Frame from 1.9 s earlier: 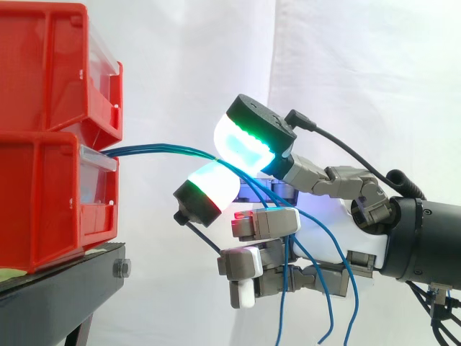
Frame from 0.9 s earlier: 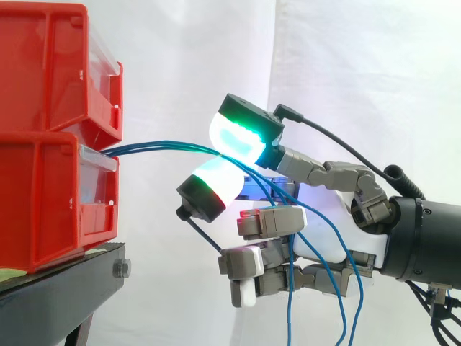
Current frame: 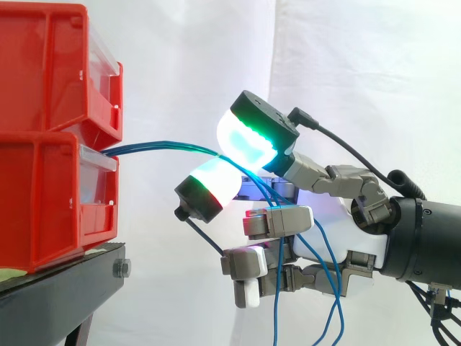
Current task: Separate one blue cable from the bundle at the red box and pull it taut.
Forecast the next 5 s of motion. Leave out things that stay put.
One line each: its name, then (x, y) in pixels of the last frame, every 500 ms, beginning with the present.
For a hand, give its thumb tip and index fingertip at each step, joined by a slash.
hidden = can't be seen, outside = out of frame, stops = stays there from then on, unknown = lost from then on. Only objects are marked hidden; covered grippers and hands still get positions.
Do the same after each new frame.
blue cable: (269, 189) (271, 188) (272, 187) (272, 187) (271, 188) (268, 189) (267, 188) (265, 189) (265, 186) (266, 180) (265, 179)
five-fingered robot hand: (224, 147)/(230, 163) (225, 138)/(226, 162) (223, 139)/(225, 163) (222, 140)/(227, 163) (224, 141)/(227, 164) (223, 152)/(226, 166) (219, 153)/(225, 167) (219, 155)/(227, 168) (222, 156)/(230, 167) (226, 153)/(233, 165) (229, 149)/(232, 163)

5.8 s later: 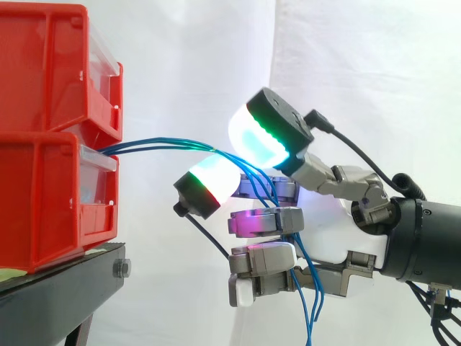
blue cable: (256, 192) (257, 191) (257, 190) (259, 189) (259, 189) (261, 188) (260, 187) (261, 187) (261, 187) (263, 185) (266, 184)
five-fingered robot hand: (234, 143)/(230, 159) (223, 147)/(231, 161) (226, 151)/(231, 160) (230, 158)/(231, 160) (223, 149)/(230, 161) (230, 171)/(231, 159) (225, 138)/(231, 160) (222, 144)/(233, 161) (224, 139)/(231, 159) stops

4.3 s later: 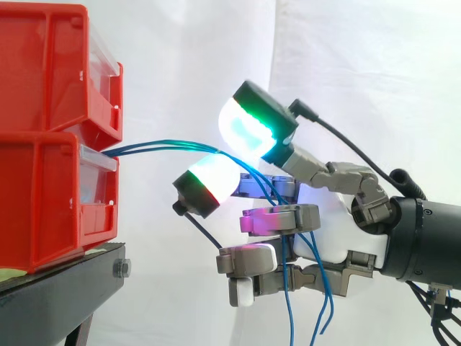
blue cable: (267, 180) (270, 178) (269, 180) (269, 180) (267, 180) (265, 183) (265, 186) (264, 187) (261, 178) (257, 172) (257, 171)
five-fingered robot hand: (225, 136)/(230, 158) (223, 141)/(239, 158) (230, 132)/(232, 155) (223, 132)/(228, 155) (225, 134)/(226, 156) (225, 140)/(222, 161) (224, 143)/(220, 166) (225, 137)/(218, 169) (221, 132)/(218, 159) (216, 135)/(218, 154) (214, 140)/(218, 153)

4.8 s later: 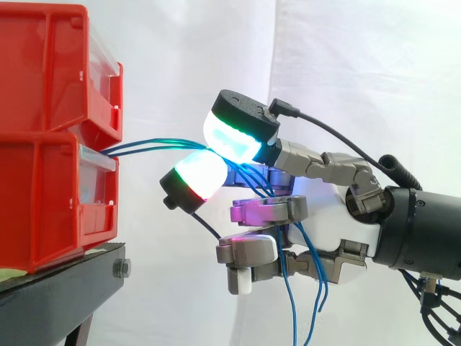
five-fingered robot hand: (212, 144)/(218, 154) (218, 133)/(220, 153) (215, 140)/(221, 154) (215, 143)/(223, 154) (215, 138)/(223, 154) (214, 138)/(223, 154) (214, 142)/(223, 155) (217, 146)/(224, 156) (219, 153)/(226, 155) (222, 161)/(228, 154) (222, 156)/(226, 153)

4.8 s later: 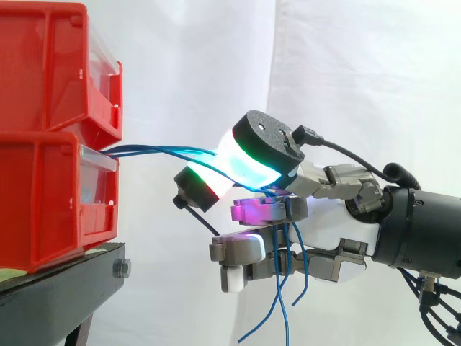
blue cable: (254, 184) (255, 184) (256, 185) (255, 189) (258, 191) (261, 189) (265, 186) (264, 187) (250, 194) (249, 196) (249, 198)
blue cable: (251, 179) (250, 175) (250, 177) (249, 183) (254, 194) (244, 196) (249, 190) (256, 182) (251, 177) (239, 196) (232, 208)
blue cable: (246, 187) (251, 184) (253, 184) (250, 187) (249, 192) (234, 206) (205, 231) (211, 226) (222, 220) (222, 223) (219, 226)
five-fingered robot hand: (223, 165)/(229, 154) (221, 143)/(222, 153) (217, 141)/(218, 153) (217, 153)/(217, 154) (219, 139)/(216, 153) (219, 164)/(214, 150) (223, 127)/(212, 143) (217, 131)/(212, 147) (225, 125)/(206, 160) (225, 130)/(206, 161) (225, 131)/(208, 164)

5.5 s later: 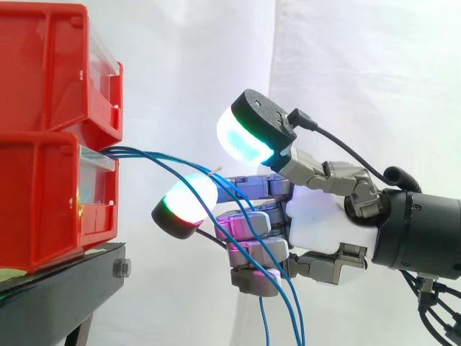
blue cable: (249, 202) (251, 192) (257, 191) (262, 190) (266, 189) (262, 189) (259, 186) (259, 186) (255, 189) (254, 191) (262, 182)
blue cable: (240, 205) (229, 207) stops
five-fingered robot hand: (223, 144)/(208, 178) (220, 123)/(201, 160) (214, 135)/(205, 162) (209, 148)/(208, 164) (205, 158)/(211, 165) (205, 157)/(212, 166) (205, 154)/(212, 162) (203, 149)/(210, 160) (203, 157)/(210, 164) (202, 160)/(211, 166) (205, 143)/(212, 153)

